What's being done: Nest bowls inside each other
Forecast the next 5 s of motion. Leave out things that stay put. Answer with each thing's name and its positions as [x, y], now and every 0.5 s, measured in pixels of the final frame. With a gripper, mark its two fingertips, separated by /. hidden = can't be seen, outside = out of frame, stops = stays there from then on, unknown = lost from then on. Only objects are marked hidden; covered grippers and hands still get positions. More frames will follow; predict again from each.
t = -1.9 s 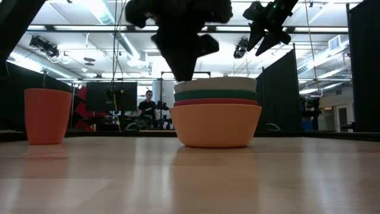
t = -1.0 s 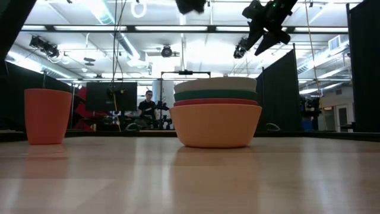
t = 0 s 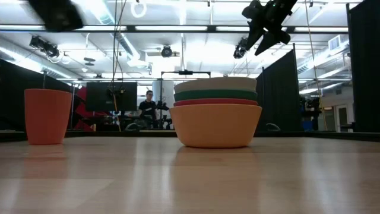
pink bowl: hidden hidden hidden hidden hidden [28, 24] [83, 38] [152, 55] [220, 73] [215, 88] [215, 90]
robot's left gripper: [48, 26]/[39, 16] outside outside outside outside outside [146, 47]/[146, 47] [194, 59]/[194, 59] [207, 86]/[207, 86] [203, 98]/[203, 98] [202, 98]/[205, 95]

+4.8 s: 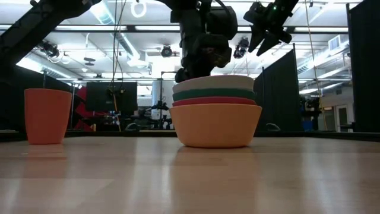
coral red cup: [47, 116] [47, 116] [47, 116] [47, 116] [47, 116] [47, 116] [47, 116] [47, 116] [61, 105] [92, 87] [118, 84]
robot's left gripper: [202, 98]/[204, 96] [202, 87]/[207, 81] [207, 50]/[212, 43] [197, 44]/[201, 40] [138, 50]/[140, 47] [69, 58]/[71, 54] [46, 78]/[50, 70] [40, 100]/[44, 93] [58, 96]/[59, 93] [98, 55]/[98, 55] [109, 70]/[109, 70]

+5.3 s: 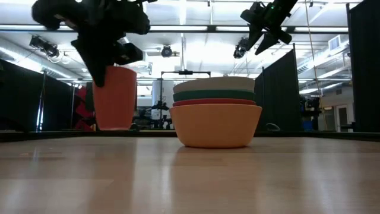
coral red cup: [114, 97] [123, 102] [131, 106] [137, 115] [141, 115] stops
robot's left gripper: [103, 86]/[103, 86] [108, 97]/[108, 97] [120, 97]/[120, 97] [126, 106]/[126, 106] [131, 105]/[130, 105] [145, 87]/[140, 86] [160, 56]/[156, 52] [158, 24]/[156, 18] [154, 14]/[153, 7] stops
robot's right gripper: [247, 51]/[255, 55] [247, 52]/[256, 55] [248, 53]/[256, 57] [247, 55]/[255, 58] [246, 55]/[255, 59] [246, 54]/[255, 59] [244, 53]/[253, 58] [235, 34]/[241, 41] outside outside outside

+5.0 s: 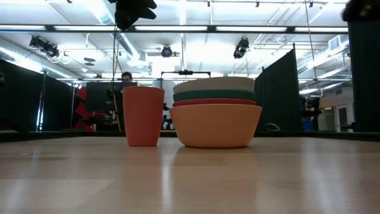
dark teal cup: hidden hidden hidden hidden hidden hidden [297, 74] [292, 88] [288, 103] [286, 110] [286, 112]
robot's left gripper: [155, 16]/[155, 8] [155, 17]/[156, 10] [155, 20]/[156, 12] [155, 19]/[156, 13] [155, 20]/[156, 14] [155, 19]/[155, 14] [155, 20]/[155, 15] [154, 23]/[154, 18] stops
robot's right gripper: outside outside outside outside outside [321, 62]/[321, 62] [303, 70]/[303, 70] [297, 90]/[297, 90] [286, 95]/[286, 95] [289, 99]/[290, 100] [287, 98]/[289, 100]

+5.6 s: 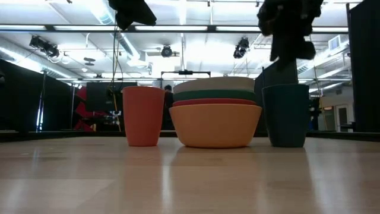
robot's left gripper: [163, 13]/[164, 10] outside outside outside outside [124, 19]/[124, 19] [107, 10]/[107, 10] [93, 12]/[93, 12] [98, 22]/[98, 22] [100, 33]/[100, 33] [100, 36]/[100, 36]
robot's right gripper: [253, 55]/[256, 61] outside outside outside outside [271, 18]/[271, 18] [283, 9]/[283, 9] [296, 9]/[296, 9] [292, 29]/[292, 29] [288, 44]/[288, 44] [289, 57]/[289, 57]

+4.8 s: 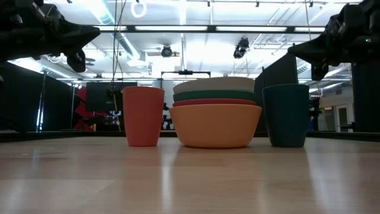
robot's left gripper: [99, 31]/[99, 31] [100, 42]/[100, 42] [101, 48]/[101, 48] [103, 61]/[103, 61] stops
robot's right gripper: [288, 50]/[288, 50] [293, 67]/[293, 67] [296, 65]/[296, 65] stops

